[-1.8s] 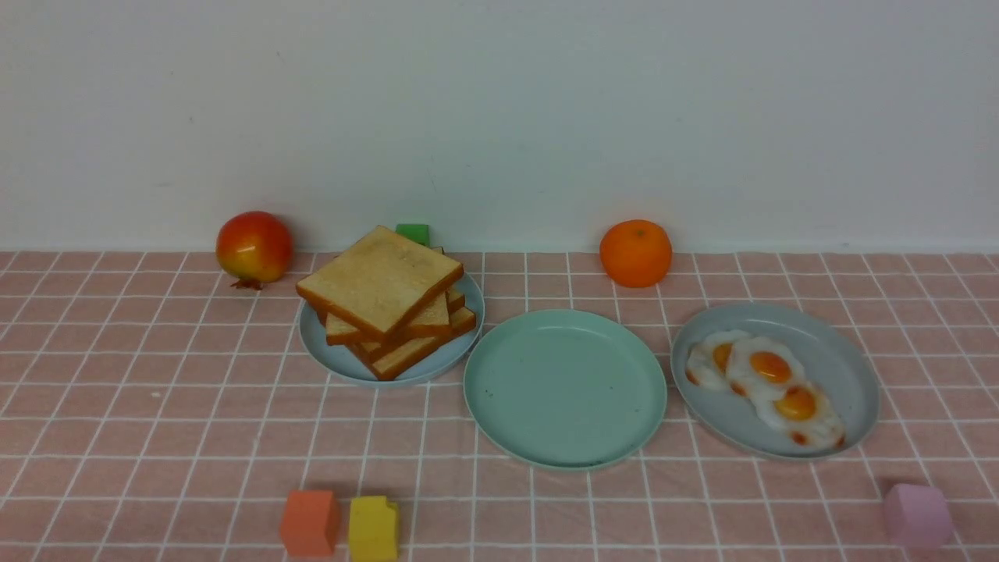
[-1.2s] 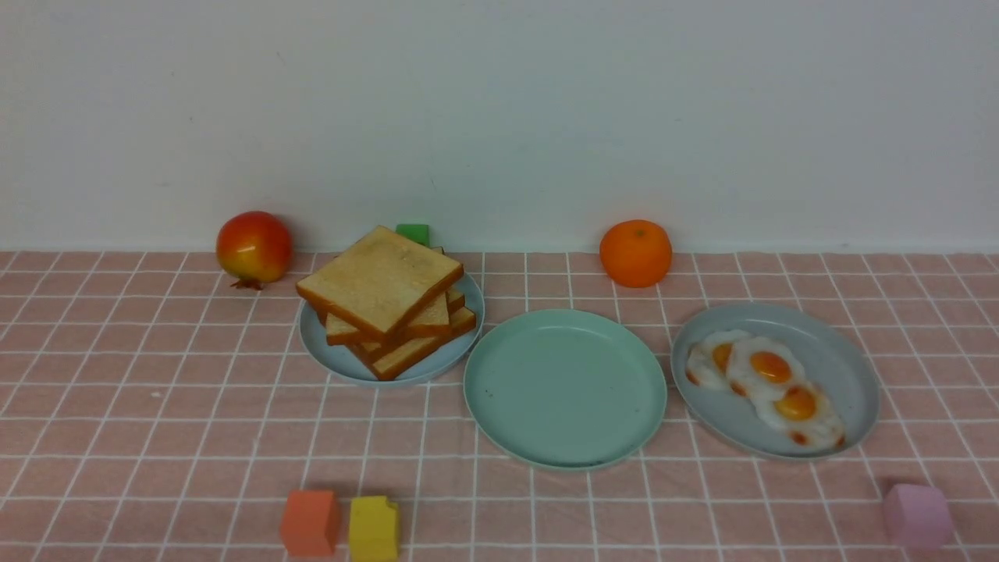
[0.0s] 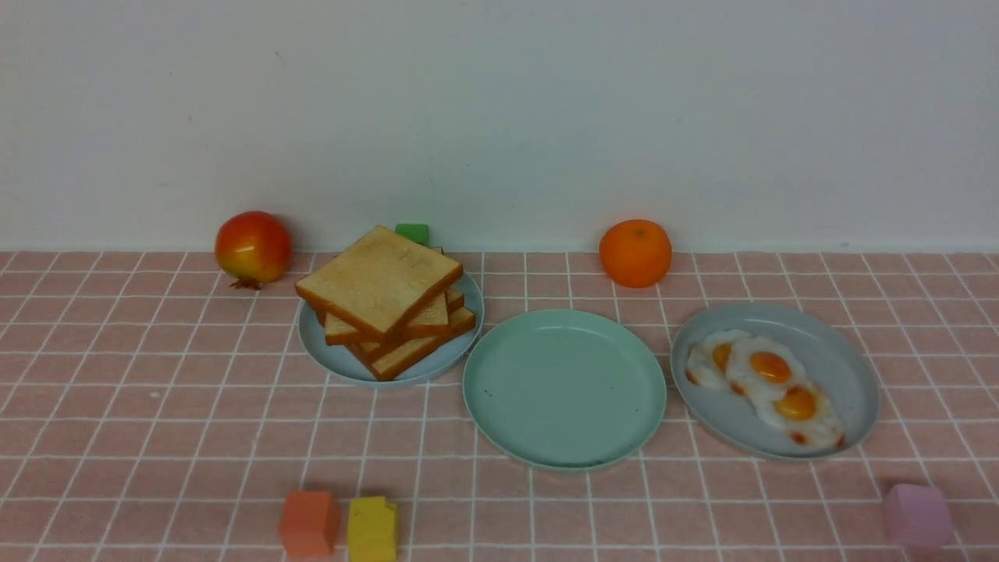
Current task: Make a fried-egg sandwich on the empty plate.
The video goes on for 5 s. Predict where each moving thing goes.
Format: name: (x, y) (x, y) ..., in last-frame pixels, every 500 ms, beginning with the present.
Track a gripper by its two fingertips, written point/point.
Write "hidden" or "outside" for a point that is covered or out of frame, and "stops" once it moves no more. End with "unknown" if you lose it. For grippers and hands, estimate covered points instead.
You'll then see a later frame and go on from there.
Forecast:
toast slice: (379, 281) (379, 281) (379, 281) (379, 281) (379, 281) (378, 279) (375, 275) (378, 281) (382, 281) (381, 279) (461, 270)
robot's left gripper: outside outside outside (92, 249)/(128, 231) (208, 276)/(251, 255) (271, 275)/(303, 254) (289, 290)/(318, 267) (302, 308)/(329, 280) (313, 297)/(338, 268) (322, 288)/(329, 280) (320, 173)/(325, 168)
robot's right gripper: outside outside outside outside outside (951, 375)/(988, 385) (940, 361)/(976, 372) (929, 359)/(964, 371) (926, 358)/(960, 371) (926, 358)/(960, 371) (958, 378)/(996, 383)

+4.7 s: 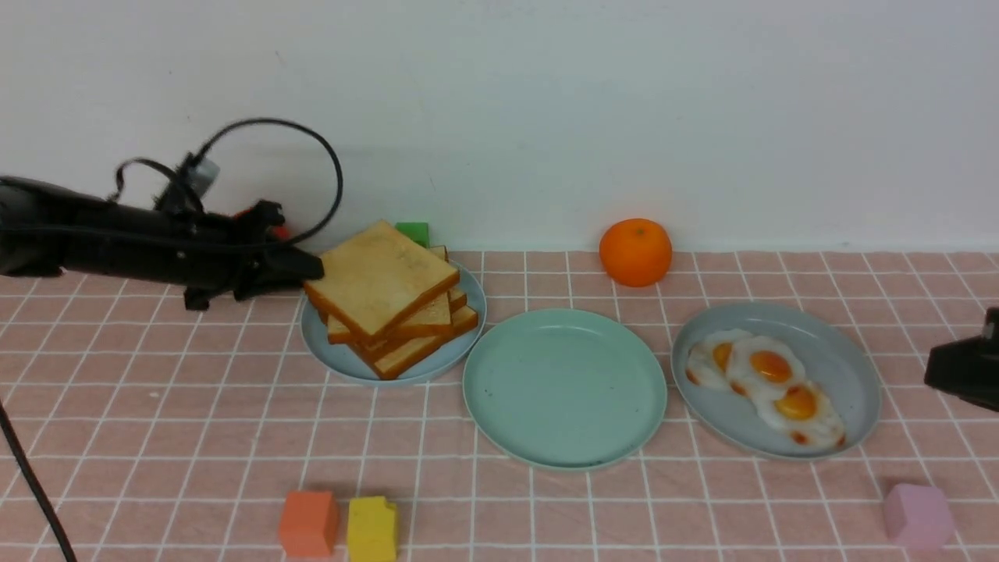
toast slice: (379, 278) (516, 265) (559, 340) (562, 372) (560, 390) stops
fried egg: (799, 412) (799, 412) (799, 412) (799, 412) (799, 412) (799, 412) (801, 412) (802, 412) (795, 416) (787, 426) (785, 430)
robot's left gripper: (317, 272)/(321, 267) (427, 200)/(432, 196) (501, 313)/(507, 309) (498, 348)/(514, 340) (409, 310)/(474, 299) (312, 319)/(373, 314) (307, 310)/(368, 305) stops
robot's right gripper: (926, 367)/(961, 380) (956, 365)/(994, 370) (965, 368)/outside (913, 383)/(953, 383) (800, 402)/(856, 380) (729, 399)/(771, 364) (729, 390)/(769, 356) (727, 394)/(760, 367) (732, 394)/(751, 377) (749, 358)/(757, 353) (727, 299)/(735, 293)

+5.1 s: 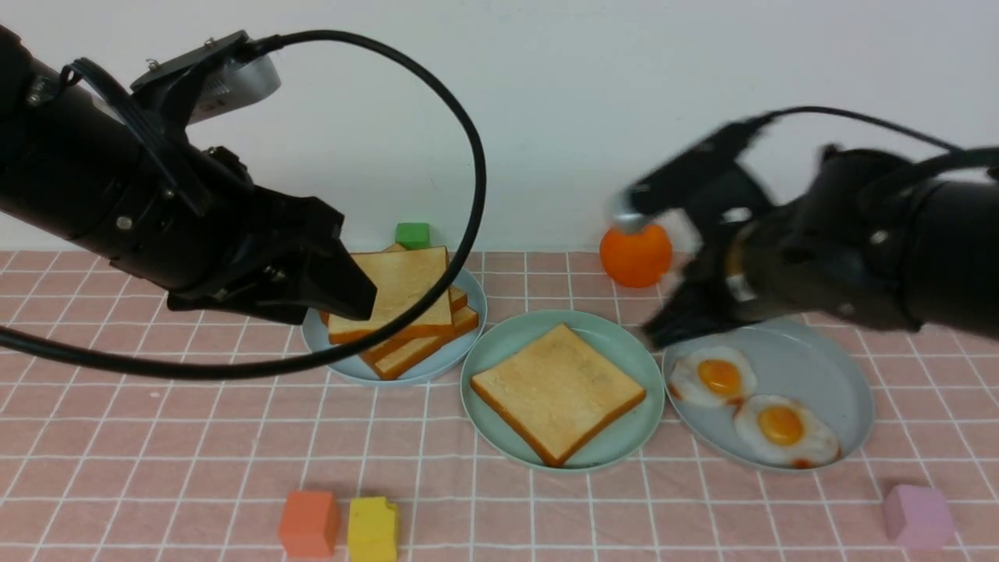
toast slice: (389, 295) (389, 295) (389, 295) (389, 295) (389, 295) (389, 295) (389, 295) (397, 291) (463, 301) (533, 312) (567, 357)
fried egg: hidden (565, 317) (548, 366) (536, 388) stops
robot's left gripper: (307, 308)/(368, 304) (306, 296)/(366, 292) (303, 302)/(364, 298) (303, 302)/(364, 298) (290, 284)/(351, 271) (312, 313)/(351, 281) (325, 346)/(359, 314) (356, 336)/(369, 322) (353, 264)/(362, 255) (509, 314)/(519, 306) (524, 377)/(534, 367)
robot's right gripper: (693, 295)/(701, 289) (560, 328)/(564, 320) (542, 369)/(559, 335) (519, 394)/(570, 349) (663, 318)/(669, 317) (673, 414)/(674, 414) (675, 397)/(678, 396) (679, 407)/(682, 406) (709, 388)/(715, 386) (861, 308)/(869, 304) (883, 301)/(893, 296)

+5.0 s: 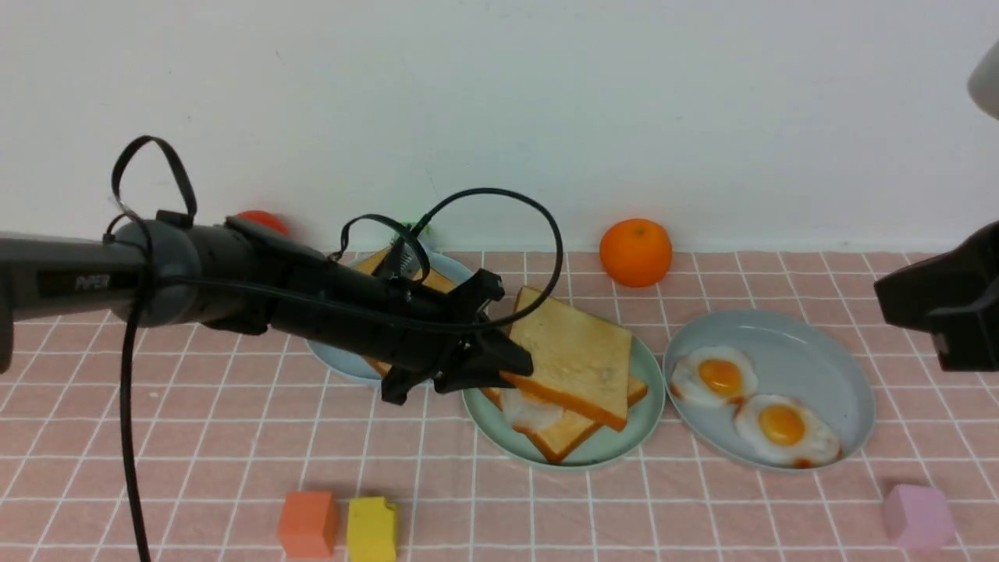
toast slice: (567, 357) (556, 376) stops
robot's left gripper: (524, 377)/(534, 367) (506, 403)/(525, 385) (380, 366)/(445, 342) (293, 175)/(307, 173) (62, 545)/(64, 546) outside (5, 513)/(7, 514) outside outside stops
robot's right gripper: (883, 301)/(893, 296) (884, 301)/(895, 295) (904, 289)/(918, 282) outside outside outside outside outside outside outside outside

